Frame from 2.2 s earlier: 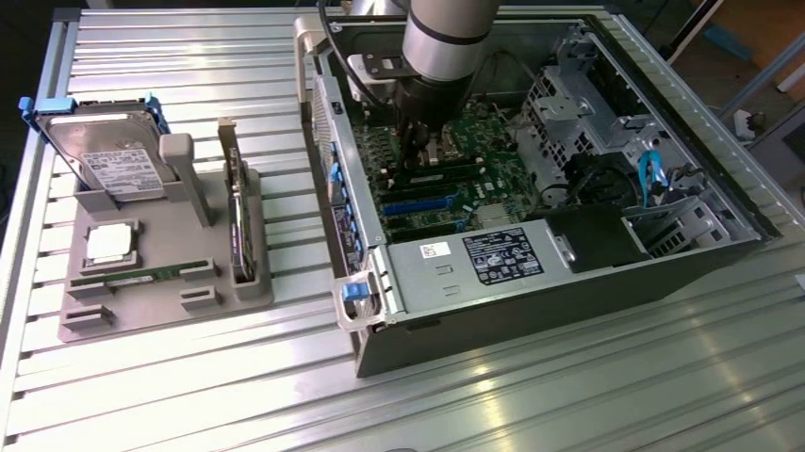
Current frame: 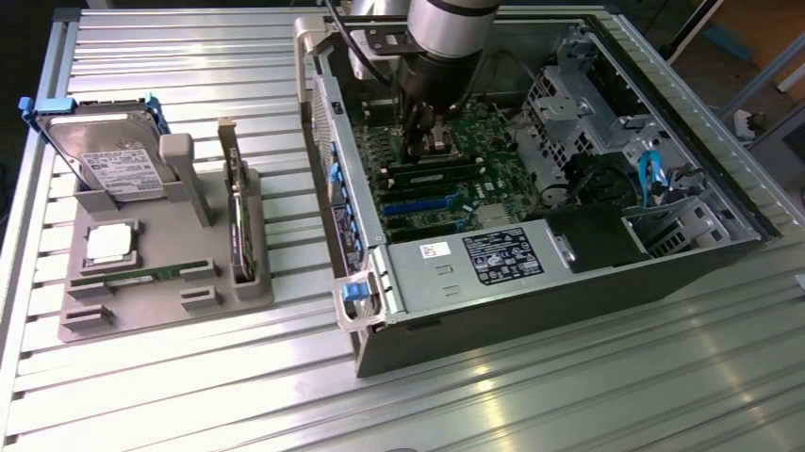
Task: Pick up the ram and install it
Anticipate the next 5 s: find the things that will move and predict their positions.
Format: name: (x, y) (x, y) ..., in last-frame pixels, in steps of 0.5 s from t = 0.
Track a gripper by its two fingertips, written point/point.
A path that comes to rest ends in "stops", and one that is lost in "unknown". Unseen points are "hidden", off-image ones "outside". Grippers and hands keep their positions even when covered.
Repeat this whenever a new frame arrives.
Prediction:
black robot gripper: (406, 159)/(405, 154) (406, 161)/(405, 156) (406, 161)/(405, 156) (406, 161)/(405, 156) (407, 161)/(405, 156) (411, 161)/(410, 156) (418, 160)/(416, 155) (430, 159)/(429, 154) (443, 157)/(441, 152) (448, 146)/(447, 141) (454, 130)/(453, 125)

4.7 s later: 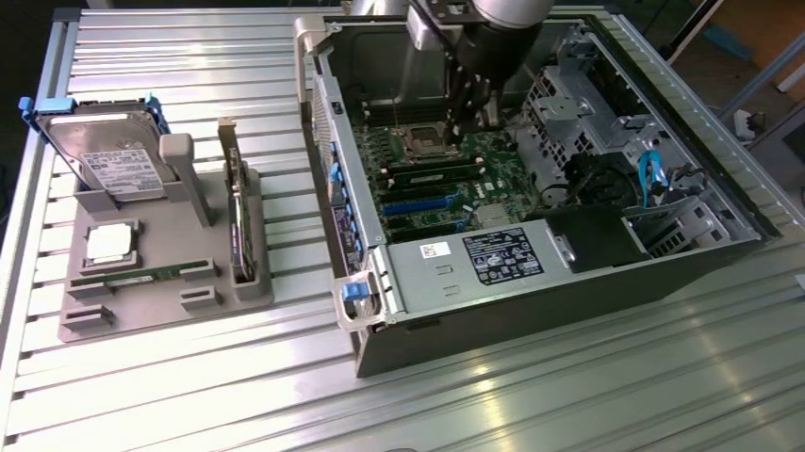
black robot gripper: (450, 142)/(449, 137) (457, 121)/(455, 116) (461, 109)/(459, 104) stops

